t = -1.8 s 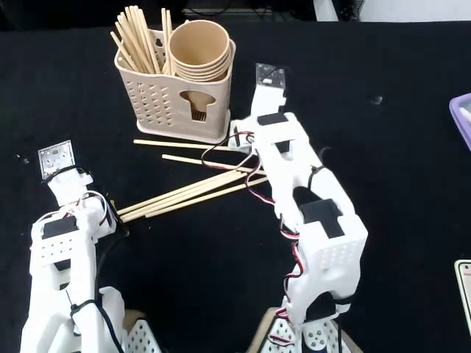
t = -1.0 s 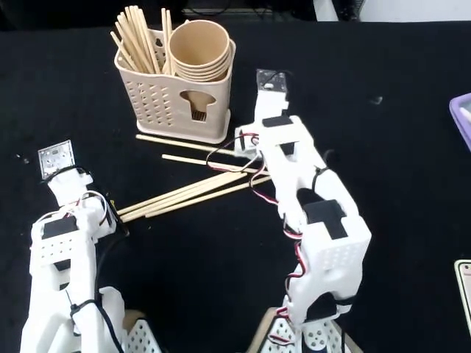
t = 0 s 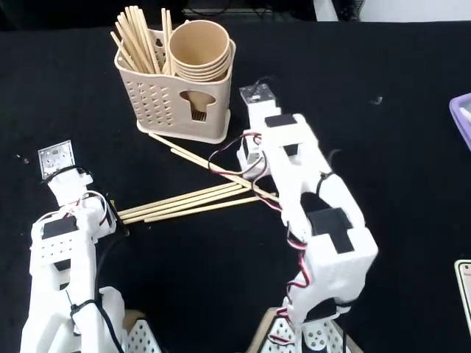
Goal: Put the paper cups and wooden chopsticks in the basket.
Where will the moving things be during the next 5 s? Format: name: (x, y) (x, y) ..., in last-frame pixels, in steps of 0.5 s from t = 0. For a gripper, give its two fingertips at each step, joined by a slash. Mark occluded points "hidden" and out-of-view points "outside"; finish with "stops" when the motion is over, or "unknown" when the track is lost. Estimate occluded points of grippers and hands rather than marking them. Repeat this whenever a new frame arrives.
wooden chopstick: (186, 206) (186, 206) (186, 206) (186, 206) (186, 206) (186, 205) (186, 205) (186, 206) (187, 208) (189, 212) (191, 227)
wooden chopstick: (210, 207) (210, 207) (210, 207) (210, 207) (209, 206) (203, 210) (203, 210) (203, 210) (201, 210) (197, 210) (199, 224)
left gripper: (102, 212)/(113, 206) (131, 217)/(144, 218) (161, 223)/(176, 229) (166, 212)/(183, 222) (165, 208)/(178, 219) (162, 215)/(175, 231) (166, 212)/(179, 225) (162, 208)/(173, 223) (164, 212)/(173, 227) (165, 223)/(172, 233) (158, 239)/(162, 248)
right gripper: (256, 179)/(269, 175) (279, 171)/(292, 170) (302, 163)/(316, 165) stops

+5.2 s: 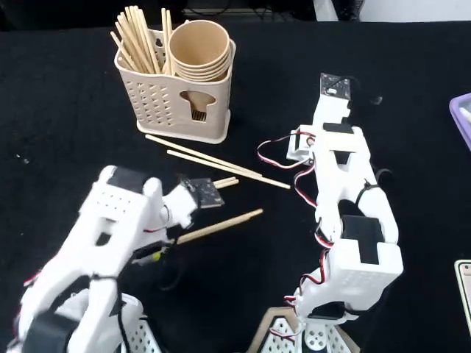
wooden chopstick: (193, 235) (143, 144) (92, 52) (124, 29) (142, 36) (149, 55) (153, 59) stops
wooden chopstick: (202, 232) (149, 145) (97, 57) (128, 35) (144, 41) (147, 57) (148, 60) stops
left gripper: (152, 246)/(155, 257) (119, 149)/(126, 153) (85, 52)/(97, 50) (112, 18)/(125, 14) (134, 25)/(146, 22) (122, 37)/(139, 34) (103, 50)/(124, 46) (88, 80)/(108, 75) (93, 131)/(112, 128) (103, 187)/(120, 186) (107, 210)/(124, 210)
right gripper: (302, 162)/(315, 164) (301, 161)/(314, 164) (300, 161)/(314, 163) (301, 159)/(314, 161) (301, 158)/(314, 160) (301, 158)/(314, 160) (301, 158)/(314, 160) (301, 158)/(314, 160) (285, 165)/(299, 163) (266, 174)/(281, 166) (246, 189)/(261, 175)

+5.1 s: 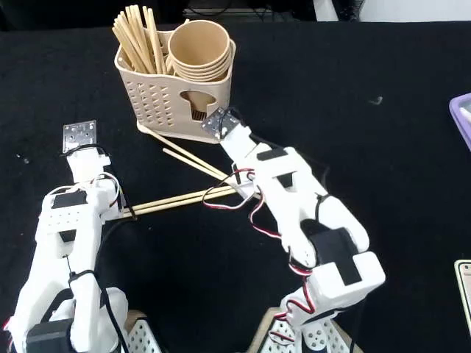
wooden chopstick: (197, 159) (192, 162) (191, 161) (186, 168) (171, 171) (145, 125) (163, 48) (142, 27) (138, 31) (141, 38) (143, 56)
wooden chopstick: (220, 178) (220, 179) (219, 180) (214, 188) (201, 192) (183, 156) (176, 76) (153, 48) (149, 49) (150, 53) (150, 59)
left gripper: (107, 210)/(124, 210) (107, 210)/(124, 210) (107, 210)/(124, 210) (107, 210)/(124, 210) (108, 211)/(123, 209) (99, 214)/(110, 206) (94, 215)/(105, 206) stops
right gripper: (241, 193)/(257, 178) (233, 201)/(248, 184) (228, 195)/(238, 182) (220, 197)/(227, 189) (210, 201)/(216, 195) (189, 162)/(196, 156) (167, 70)/(181, 62) (126, 15)/(142, 8) (122, 17)/(137, 11) (130, 30)/(143, 25) (134, 42)/(152, 35)

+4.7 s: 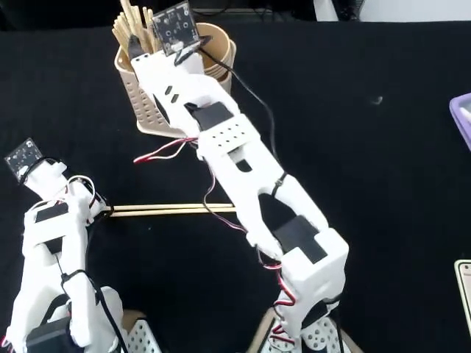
wooden chopstick: (142, 41) (144, 61) stops
wooden chopstick: (169, 207) (169, 207) (169, 207) (168, 207) (167, 208) (166, 210) (166, 193) (168, 149) (150, 70) (133, 43) (136, 51)
wooden chopstick: (174, 212) (174, 212) (174, 212) (174, 212) (175, 213) (175, 214) (176, 198) (178, 158) (155, 79) (138, 51) (141, 55)
right gripper: (133, 35)/(146, 31) (138, 56)/(158, 48) (157, 123)/(174, 110) (175, 204)/(188, 187) (180, 210)/(190, 198) (185, 217)/(191, 208) (191, 208)/(195, 202) (196, 175)/(202, 169) (155, 87)/(164, 81) (118, 35)/(130, 31) (111, 25)/(131, 20)

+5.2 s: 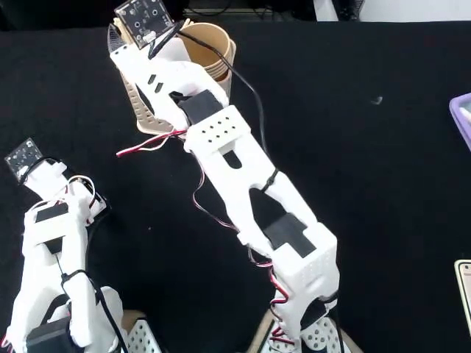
left gripper: (94, 215)/(105, 206) (94, 215)/(105, 206) (91, 217)/(101, 209) (93, 190)/(100, 189) (105, 198)/(112, 197) (112, 208)/(120, 207) (114, 220)/(121, 218) (115, 232)/(123, 230) (116, 239)/(124, 237) stops
right gripper: (111, 24)/(135, 18) (143, 47)/(163, 37) (249, 90)/(269, 84) (285, 168)/(302, 166) (284, 195)/(299, 194) (284, 215)/(297, 214) (285, 225)/(297, 223) (285, 234)/(296, 232) (286, 239)/(296, 238) stops

